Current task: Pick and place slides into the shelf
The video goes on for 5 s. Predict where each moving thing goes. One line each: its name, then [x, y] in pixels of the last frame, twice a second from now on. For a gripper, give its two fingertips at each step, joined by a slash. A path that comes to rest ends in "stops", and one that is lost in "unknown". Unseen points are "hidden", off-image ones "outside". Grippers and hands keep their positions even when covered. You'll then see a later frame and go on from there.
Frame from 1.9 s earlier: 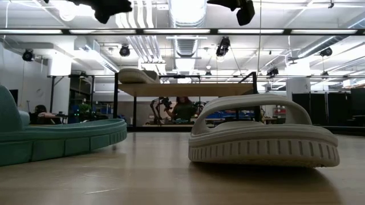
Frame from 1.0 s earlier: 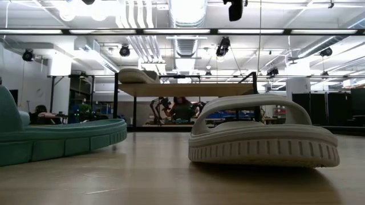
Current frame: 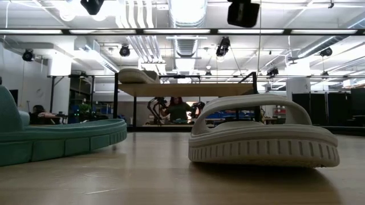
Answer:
beige slide sandal: [263, 132] [263, 132] [263, 132] [263, 132] [263, 132] [263, 132] [261, 132] [250, 132] [241, 127] [223, 115] [205, 101]
robot's right gripper: outside outside/[224, 5] [235, 25]/[242, 51] [235, 46]/[246, 78] [244, 77]/[254, 107] [251, 80]/[259, 112] [259, 83]/[262, 108] [267, 88]/[268, 100] [270, 97]/[270, 98] [247, 79]/[247, 79] [222, 69]/[222, 69]

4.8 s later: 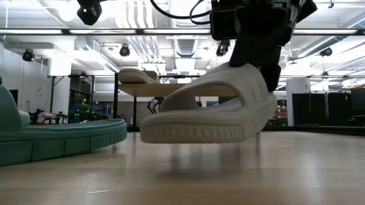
beige slide sandal: [212, 107] [195, 91] [180, 71] [178, 38] [182, 25] [185, 15] [183, 10] [179, 6] [175, 4] [171, 4] [168, 4]
robot's left gripper: outside outside [111, 0]/outside [111, 1]/outside [113, 3]/outside [125, 1]/outside outside outside outside outside outside
robot's right gripper: [233, 68]/[233, 68] [206, 66]/[206, 66] [182, 43]/[182, 43] [177, 14]/[177, 14] [179, 1]/[179, 1] outside outside outside outside outside outside

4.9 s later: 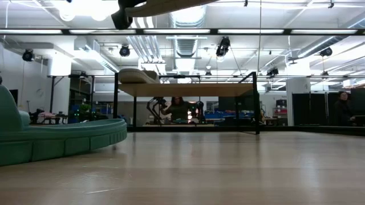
beige slide sandal: [169, 4] [167, 3] [165, 3] [164, 2] [167, 3] [170, 4] [147, 2] hidden hidden hidden hidden

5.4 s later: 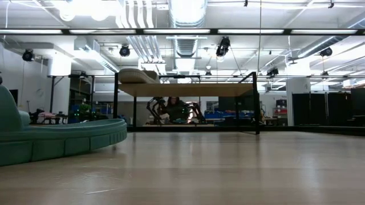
beige slide sandal: hidden hidden hidden hidden hidden hidden [180, 3] [199, 7] [198, 6] [196, 5] [190, 6]
robot's right gripper: outside outside outside outside outside outside outside outside outside outside outside/[217, 1]

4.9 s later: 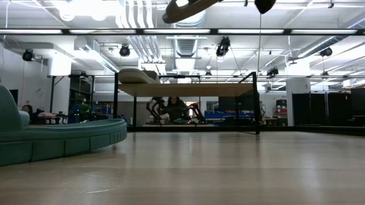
beige slide sandal: [190, 6] [186, 5] [179, 4] [172, 3] [166, 2] [164, 3] [156, 3] [151, 2] [151, 2] [150, 1] hidden

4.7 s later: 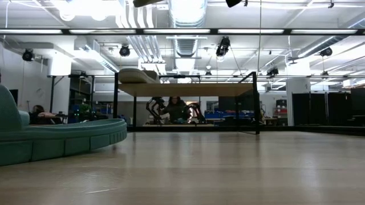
beige slide sandal: [148, 1] hidden hidden hidden [164, 3] [165, 4] [166, 5] [170, 19] [173, 40] [171, 49] [167, 56]
robot's left gripper: outside outside outside outside outside outside outside [172, 16]/[172, 16] [176, 38]/[176, 38] [177, 46]/[177, 46] [175, 51]/[175, 51]

